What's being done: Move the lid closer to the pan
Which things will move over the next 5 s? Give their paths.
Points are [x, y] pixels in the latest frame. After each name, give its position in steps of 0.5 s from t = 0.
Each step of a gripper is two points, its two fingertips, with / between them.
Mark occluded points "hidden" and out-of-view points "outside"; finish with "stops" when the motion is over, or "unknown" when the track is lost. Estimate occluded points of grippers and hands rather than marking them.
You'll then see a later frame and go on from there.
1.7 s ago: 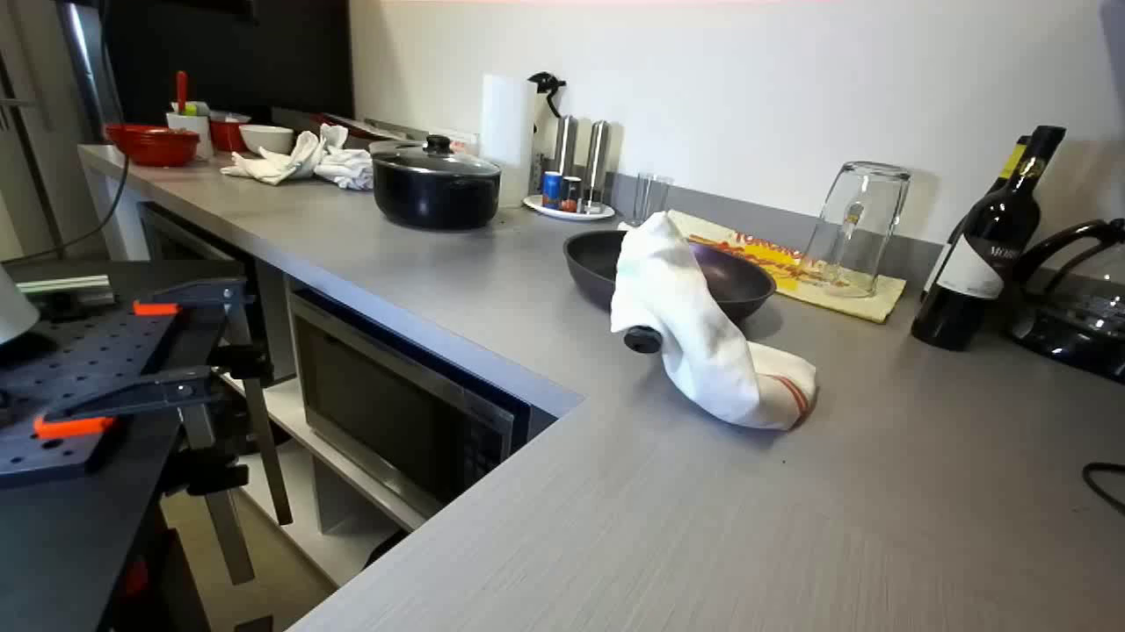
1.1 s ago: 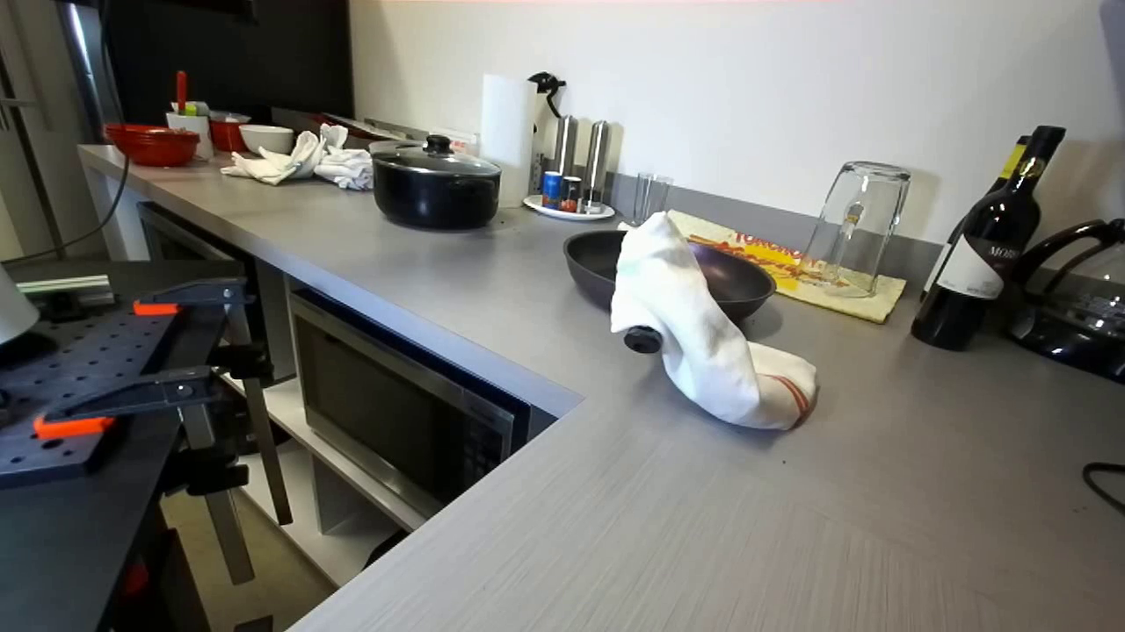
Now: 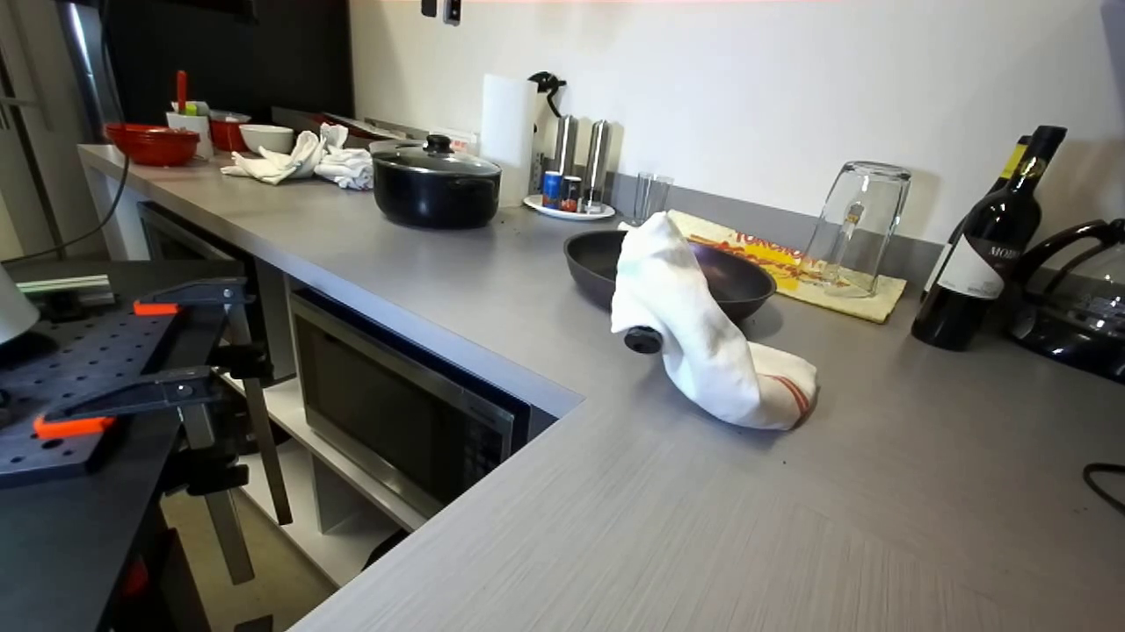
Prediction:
gripper: [452, 27]/[431, 20] [462, 59]/[437, 54] [455, 82]/[429, 76] [442, 101]/[415, 95] [441, 118]/[413, 113] [438, 132]/[411, 127] [440, 140]/[413, 134] [441, 145]/[421, 141] [439, 146]/[426, 143] [441, 144]/[426, 142] [447, 135]/[433, 134]

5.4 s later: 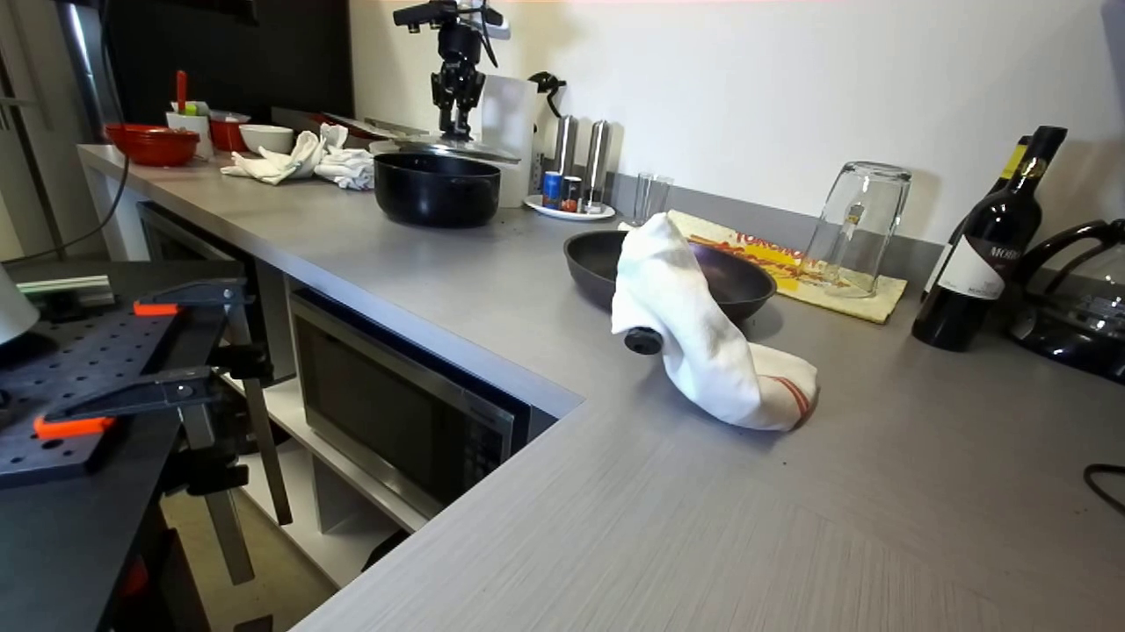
glass lid with black knob: [457, 147] [472, 148] [487, 149] [488, 152] [484, 158] [476, 172] [468, 191] [466, 216] [468, 239] [470, 256] [471, 269]
gripper: [460, 132]/[446, 132] [475, 132]/[461, 132] [491, 131]/[477, 131] [496, 131]/[483, 130] [487, 138]/[476, 136] [477, 147]/[470, 144] [470, 168]/[466, 164] [466, 194]/[462, 188] [472, 224]/[468, 216] [467, 247]/[464, 239] [467, 249]/[463, 241]

